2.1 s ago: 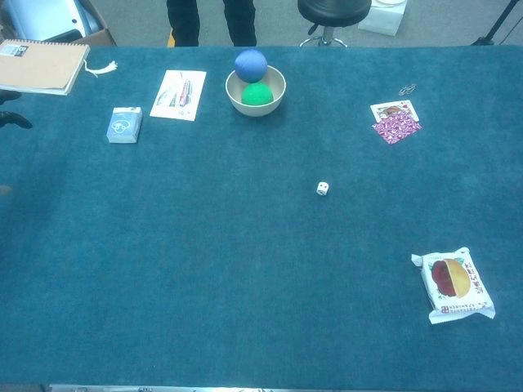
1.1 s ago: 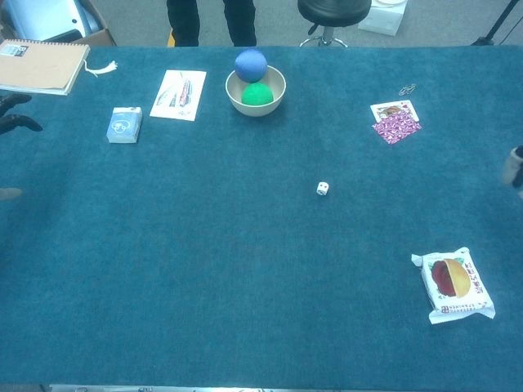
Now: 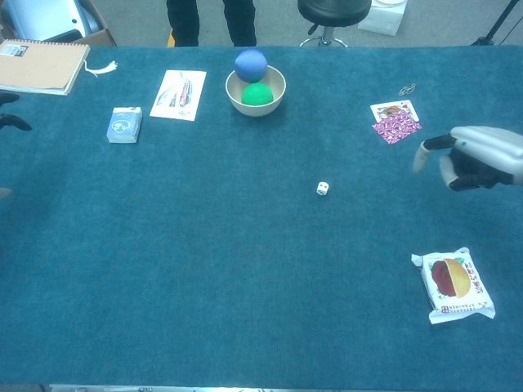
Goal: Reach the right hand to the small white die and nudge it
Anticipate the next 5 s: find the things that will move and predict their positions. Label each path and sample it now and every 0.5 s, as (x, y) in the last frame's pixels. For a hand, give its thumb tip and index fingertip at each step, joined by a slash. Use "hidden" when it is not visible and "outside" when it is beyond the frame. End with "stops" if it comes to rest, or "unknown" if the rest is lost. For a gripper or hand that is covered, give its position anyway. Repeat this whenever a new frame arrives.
left robot hand: (10, 191)/(31, 129) (5, 194)/(25, 131) (3, 196)/(22, 132) (0, 197)/(19, 133) (2, 198)/(22, 135) (6, 200)/(25, 138) (2, 202)/(20, 139) (0, 203)/(16, 140) (0, 206)/(11, 143) stops
right robot hand: (444, 158)/(416, 171) (400, 153)/(374, 167) (383, 156)/(357, 172) (375, 155)/(347, 177) (368, 158)/(345, 183) (360, 153)/(342, 178) (348, 162)/(333, 184) (350, 161)/(335, 181) (342, 154)/(326, 176) (337, 154)/(321, 176) (342, 158)/(325, 180)

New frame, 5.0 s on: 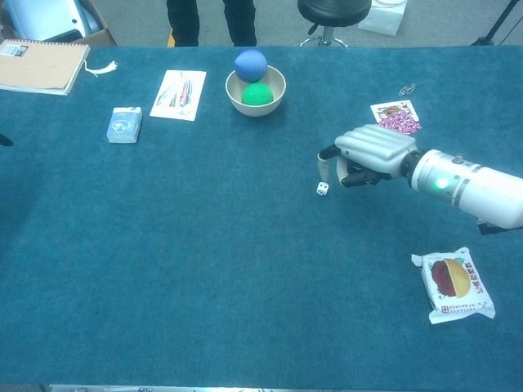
small white die: (323, 189) (323, 189) (321, 190) (320, 190) (318, 191) (313, 195) (311, 200) (311, 200) (306, 201) (299, 207) (299, 207)
right robot hand: (342, 158)/(325, 180) (347, 161)/(331, 183) (343, 162)/(326, 184) (342, 163)/(324, 185) (342, 163)/(326, 186) (335, 167)/(317, 191) (334, 169)/(316, 192) (336, 174)/(319, 198) (332, 174)/(314, 198) (323, 176)/(303, 200) (335, 167)/(316, 189)

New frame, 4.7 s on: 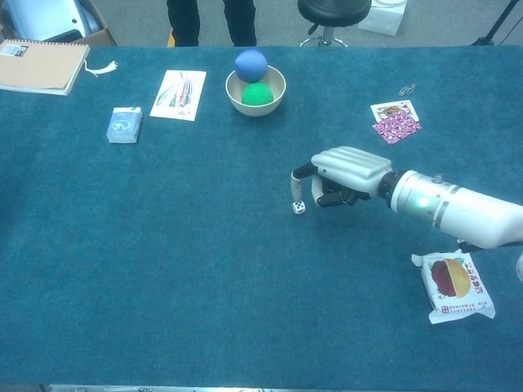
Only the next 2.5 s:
left robot hand: outside outside (19, 199)/(36, 137) (52, 197)/(71, 137) (59, 190)/(76, 129) (51, 179)/(69, 118)
right robot hand: (317, 177)/(297, 203) (348, 161)/(329, 180) (391, 149)/(378, 158) (425, 147)/(417, 145) outside outside

